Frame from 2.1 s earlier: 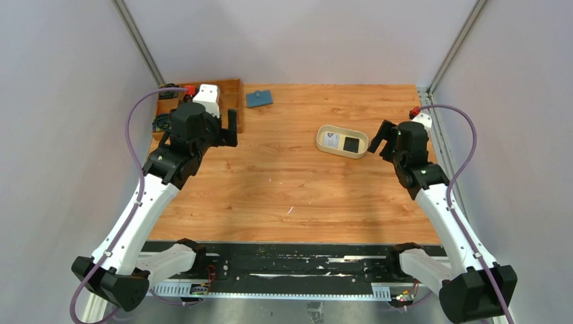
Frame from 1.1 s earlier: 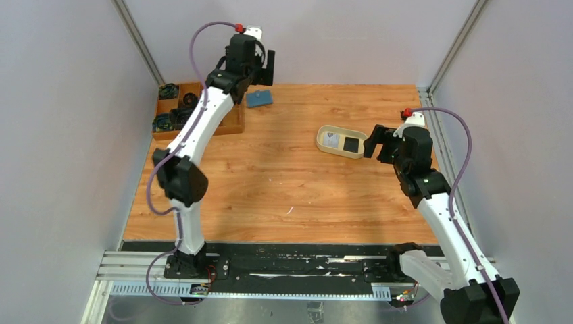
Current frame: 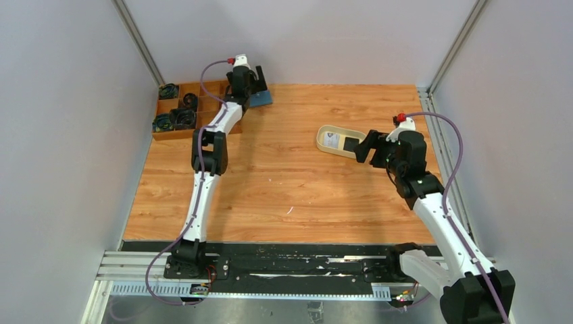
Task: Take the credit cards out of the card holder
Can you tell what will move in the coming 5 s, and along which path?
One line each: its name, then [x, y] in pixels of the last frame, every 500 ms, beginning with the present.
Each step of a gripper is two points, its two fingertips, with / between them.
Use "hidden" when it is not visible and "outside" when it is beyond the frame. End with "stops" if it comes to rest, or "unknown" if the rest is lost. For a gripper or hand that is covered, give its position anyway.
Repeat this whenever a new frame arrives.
blue card holder: [259, 98] [256, 98] [254, 97] [253, 98] [265, 116] [279, 142] [284, 161] [285, 174] stops
robot's left gripper: [244, 78]/[263, 73] [246, 78]/[264, 75] [261, 85]/[277, 80] [259, 88]/[271, 79] [271, 106]/[283, 95] [285, 137]/[299, 130] [284, 155]/[298, 151] [295, 173]/[311, 172] [270, 139]/[293, 143] [237, 146]/[259, 144] [239, 175]/[261, 168]
robot's right gripper: [355, 147]/[375, 150] [354, 148]/[374, 151] [356, 147]/[376, 151] [358, 146]/[378, 151] [361, 148]/[382, 153] [364, 160]/[385, 164] [363, 164]/[384, 169] [361, 165]/[382, 170] [356, 158]/[377, 160] [315, 161]/[335, 154] [284, 166]/[297, 159]

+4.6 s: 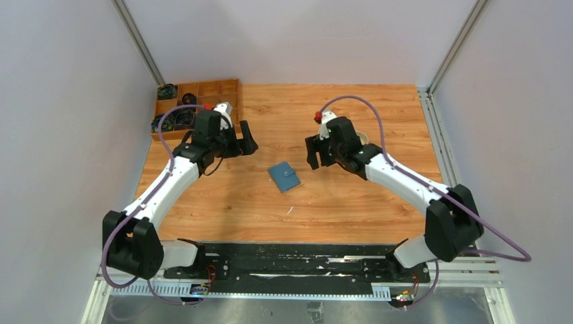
robot's left gripper: [235, 149]/[257, 146] [244, 179]/[266, 173] [251, 173]/[272, 166] [256, 171]/[275, 165] [261, 171]/[280, 166] [264, 169]/[283, 164] stops
robot's right gripper: [307, 160]/[324, 153] [283, 172]/[295, 165] [282, 174]/[293, 169] [281, 174]/[293, 168] [282, 176]/[292, 172] [283, 175]/[290, 172] [288, 177]/[294, 176] [293, 177]/[293, 177] [292, 174]/[301, 170] [292, 182]/[301, 174] [286, 182]/[294, 174]

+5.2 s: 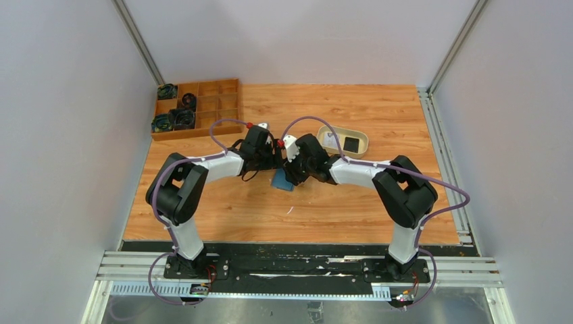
blue card holder: [284, 177] [284, 178] [289, 179] [296, 180] [302, 181] [307, 183] [310, 183] [320, 183] [324, 185] [319, 185] [319, 185]
robot's left gripper: [268, 167]/[284, 165] [267, 168]/[283, 167] [268, 168]/[284, 167] [267, 168]/[284, 166] [260, 180]/[279, 179] [268, 188]/[285, 186] [268, 188]/[286, 186] [269, 187]/[286, 185] [280, 185]/[296, 182] [294, 183]/[303, 181] [299, 183]/[303, 182]
robot's right gripper: [285, 179]/[291, 173] [287, 177]/[287, 177] [285, 166]/[285, 166] [297, 171]/[297, 171] [306, 181]/[306, 181] [303, 175]/[303, 175] [308, 161]/[308, 161] [341, 182]/[341, 182] [347, 187]/[347, 187] [343, 185]/[343, 185] [342, 184]/[342, 184]

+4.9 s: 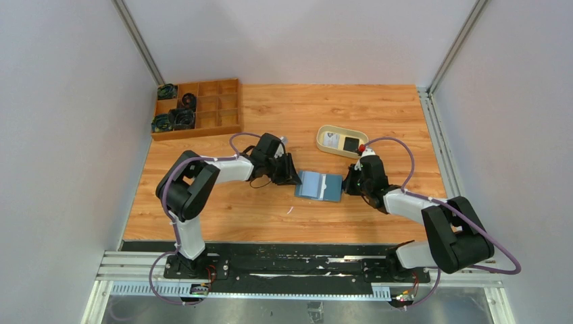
blue card holder: [319, 185] [319, 185] [320, 185] [314, 185] [310, 186] [306, 187] [302, 188] stops
robot's left gripper: [297, 183]/[302, 182] [301, 184]/[302, 183] [302, 182]/[302, 182] [297, 177]/[297, 177] [289, 178]/[289, 178] [285, 182]/[285, 182] [284, 183]/[284, 183] [282, 183]/[282, 183] [279, 186]/[279, 186] stops
robot's right gripper: [342, 184]/[342, 184] [343, 184]/[343, 184] [342, 184]/[342, 184] [334, 172]/[346, 172] [300, 179]/[319, 176] [290, 176]/[309, 173] [284, 179]/[304, 176] [284, 181]/[304, 177] [275, 182]/[294, 178] [287, 183]/[302, 183] [284, 186]/[295, 188]

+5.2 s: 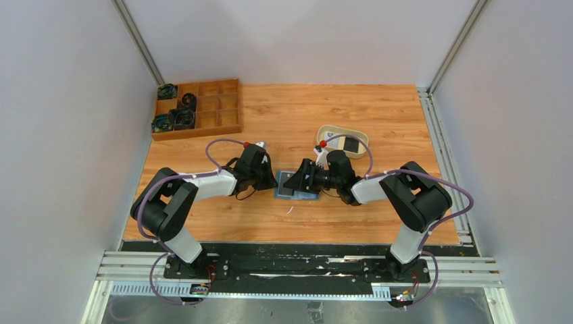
black credit card: [287, 184] [285, 183] [286, 183] [285, 182] [284, 182] [284, 183] [283, 183] [292, 183] [302, 183] [336, 141] [352, 133]
robot's right gripper: [283, 186]/[293, 189] [282, 184]/[290, 188] [286, 183]/[295, 189] [282, 181]/[292, 186] [281, 179]/[290, 185] [279, 180]/[286, 185] [273, 182]/[281, 187] [285, 184]/[292, 188] [301, 194]/[301, 194] [331, 152]/[331, 152] [351, 140]/[351, 140]

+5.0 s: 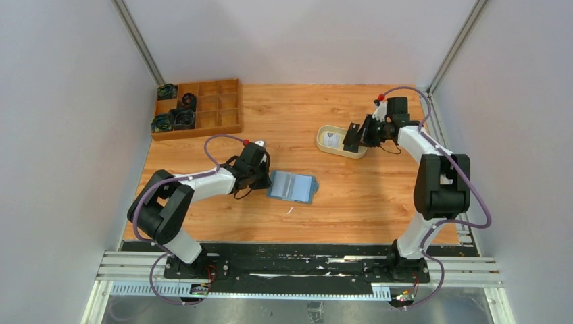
black credit card: [352, 135] [353, 144] [355, 149] hidden [355, 149] stops
robot's left gripper: [271, 184]/[271, 184] [269, 185]/[269, 185] [264, 188]/[264, 188] [270, 183]/[270, 183] [270, 183]/[270, 183] [269, 185]/[269, 185] [267, 187]/[267, 187] [265, 193]/[265, 193] stops
robot's right gripper: [351, 142]/[351, 142] [352, 151]/[352, 151] [355, 146]/[364, 149] [293, 158]/[306, 157] [272, 184]/[286, 182] [268, 181]/[282, 179] [267, 184]/[281, 181] [269, 192]/[284, 186] [272, 186]/[292, 176] [262, 178]/[282, 168] [270, 188]/[286, 185]

